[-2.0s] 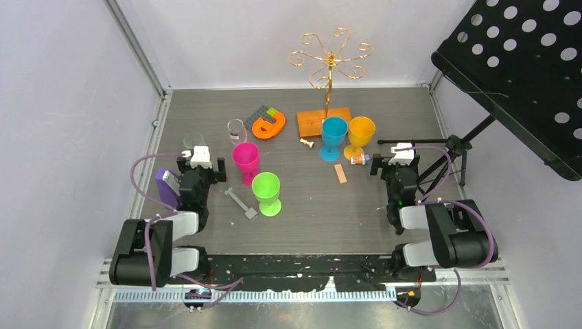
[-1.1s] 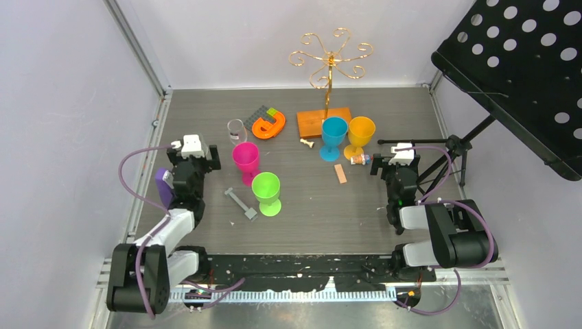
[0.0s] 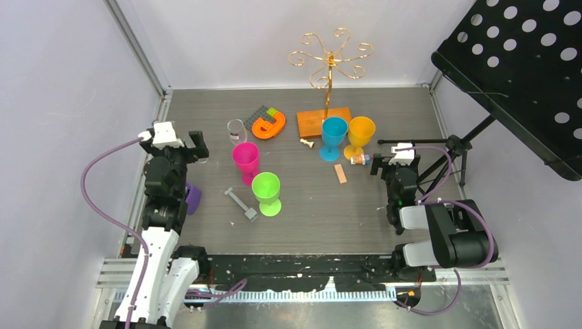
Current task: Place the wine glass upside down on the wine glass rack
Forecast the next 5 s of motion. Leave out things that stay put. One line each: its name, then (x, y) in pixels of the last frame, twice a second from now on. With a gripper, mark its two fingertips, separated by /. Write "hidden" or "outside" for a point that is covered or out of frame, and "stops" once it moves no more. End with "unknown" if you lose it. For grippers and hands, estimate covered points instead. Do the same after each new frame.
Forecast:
robot's left gripper: (167, 135)/(199, 131) (161, 140)/(192, 132) (161, 140)/(192, 132) (169, 133)/(199, 127) (187, 126)/(213, 122) (189, 128)/(215, 125) (191, 131)/(216, 128) (190, 134)/(216, 131) (187, 139)/(214, 136) stops
robot's right gripper: (379, 156)/(404, 157) (382, 144)/(408, 146) (387, 131)/(413, 138) (383, 122)/(407, 132) (371, 97)/(383, 112) (366, 71)/(366, 89) (353, 59)/(351, 73) (348, 63)/(347, 73) (347, 64)/(347, 68) (346, 67)/(346, 68) (340, 69)/(339, 70)

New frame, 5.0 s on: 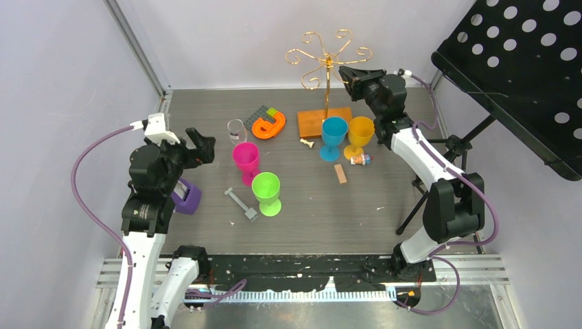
gold rack with wooden base: (327, 92) (319, 98) (310, 105) (297, 114) stops
cream chess piece: (307, 143) (307, 147) (305, 158) (298, 169) (288, 174) (280, 177) (274, 178) (270, 178) (269, 177) (272, 178) (276, 178)
robot's left gripper: (187, 141)/(213, 137) (187, 142)/(213, 137) (188, 142)/(214, 137) (188, 142)/(214, 137) (189, 143)/(215, 138) (189, 143)/(215, 138) (190, 143)/(215, 138) (191, 145)/(216, 140) (202, 152)/(224, 148) (218, 160)/(238, 156) (223, 159)/(237, 155)
robot's right gripper: (340, 69)/(340, 70) (336, 72)/(336, 73) (326, 78)/(326, 79) (313, 86)/(313, 87) (310, 90)/(310, 91) (309, 81)/(308, 94) (319, 81)/(317, 98) (338, 87)/(338, 102) (352, 102)/(359, 111) (363, 122)/(376, 129) (366, 132)/(381, 138)

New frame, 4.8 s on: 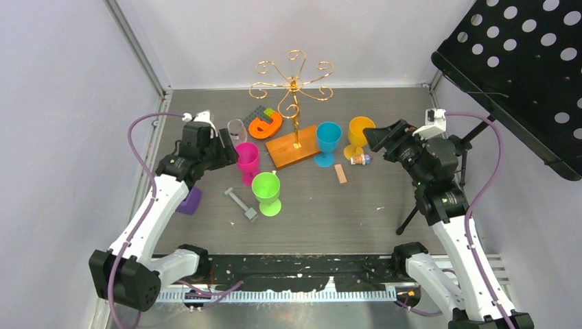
pink wine glass: (246, 163) (246, 164) (246, 164) (245, 165) (243, 165) (243, 167) (242, 168) (237, 168) (225, 174) (215, 177) (218, 170)
cream chess piece: (275, 178) (279, 177) (284, 176) (289, 174) (294, 172) stops
robot's left gripper: (220, 160)/(237, 155) (227, 160)/(238, 157) (230, 160)/(235, 158) (228, 158)/(232, 157) (227, 160)/(231, 159) (231, 162)/(234, 162) (230, 161)/(230, 161) (222, 162)/(223, 162) (210, 170)/(210, 170) (197, 170)/(198, 170) (197, 160)/(197, 160)
robot's right gripper: (366, 130)/(381, 136) (367, 134)/(382, 141) (368, 137)/(383, 143) (369, 140)/(385, 146) (371, 140)/(387, 146) (371, 141)/(388, 147) (371, 141)/(388, 147) (372, 142)/(389, 148) (373, 141)/(391, 147) (372, 139)/(393, 143) (369, 133)/(392, 127)

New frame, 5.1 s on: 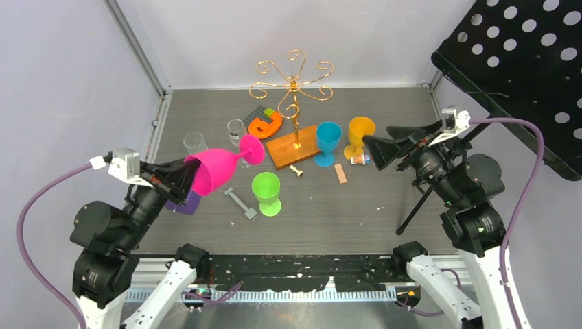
pink wine glass: (220, 167) (228, 158) (237, 154) (242, 156) (269, 156) (286, 172) (276, 195) (267, 208) (262, 201) (264, 191) (263, 178)
robot's left gripper: (200, 156)/(200, 157) (206, 145)/(207, 146) (216, 140)/(216, 141) (222, 143)/(222, 144) (221, 144)/(230, 153) (227, 151)/(237, 167) (259, 161)/(264, 178) (273, 166)/(277, 178) (278, 171)/(280, 177) (281, 170)/(281, 170) (274, 156)/(275, 157)
robot's right gripper: (363, 135)/(386, 126) (312, 140)/(333, 128) (281, 140)/(300, 128) (277, 141)/(283, 137) (298, 130)/(299, 130) (324, 137)/(324, 136) (291, 156)/(291, 155) (278, 170)/(278, 169) (274, 164)/(275, 163) (278, 163)/(279, 157) (302, 152)/(318, 128)

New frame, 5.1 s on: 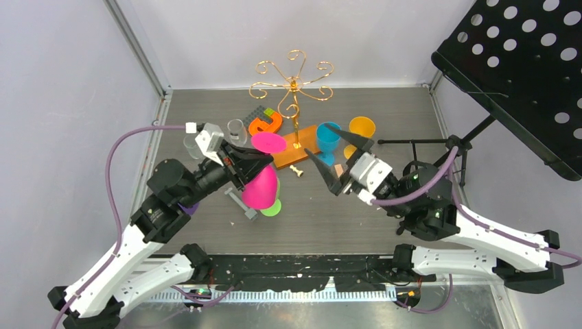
pink wine glass: (263, 176) (246, 164) (240, 164) (238, 165) (239, 165) (248, 155) (261, 135) (265, 120) (265, 117) stops
robot's left gripper: (272, 155)/(272, 155) (253, 147)/(253, 147) (246, 148)/(246, 149) (243, 149)/(244, 150) (244, 149)/(245, 150) (252, 140)/(253, 140) (267, 121)/(268, 122) (271, 103)/(272, 103) (268, 101)/(269, 101) (269, 101)/(270, 101) (266, 95)/(267, 95)
robot's right gripper: (306, 147)/(324, 123) (316, 77)/(338, 64) (285, 78)/(301, 69) (286, 78)/(297, 73) (288, 81)/(295, 78) stops

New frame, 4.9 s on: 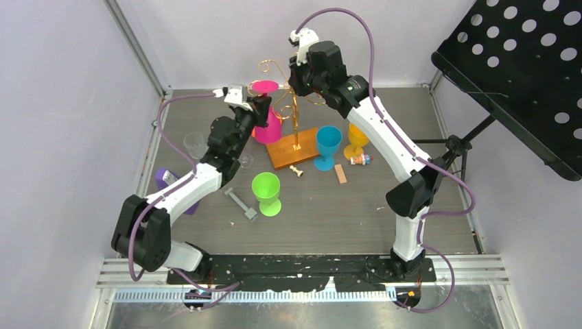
cream chess piece: (296, 171) (296, 171) (296, 171) (296, 171) (296, 176) (297, 188) (296, 197) (293, 204) (289, 209) stops
robot's left gripper: (267, 96)/(268, 96) (264, 94)/(265, 94) (263, 96)/(264, 96) (265, 97)/(266, 97) (259, 95)/(260, 95) (260, 97)/(260, 97) (271, 105)/(272, 106) (272, 105)/(280, 109) (258, 102)/(278, 112) (242, 121)/(266, 133) (219, 133)/(245, 138)
robot's right gripper: (291, 83)/(293, 82) (290, 82)/(293, 81) (289, 83)/(292, 81) (292, 84)/(295, 83) (297, 86)/(300, 85) (300, 85)/(303, 85) (301, 86)/(303, 85) (301, 87)/(304, 86) (301, 87)/(304, 86) (300, 87)/(305, 86) (298, 87)/(310, 84)

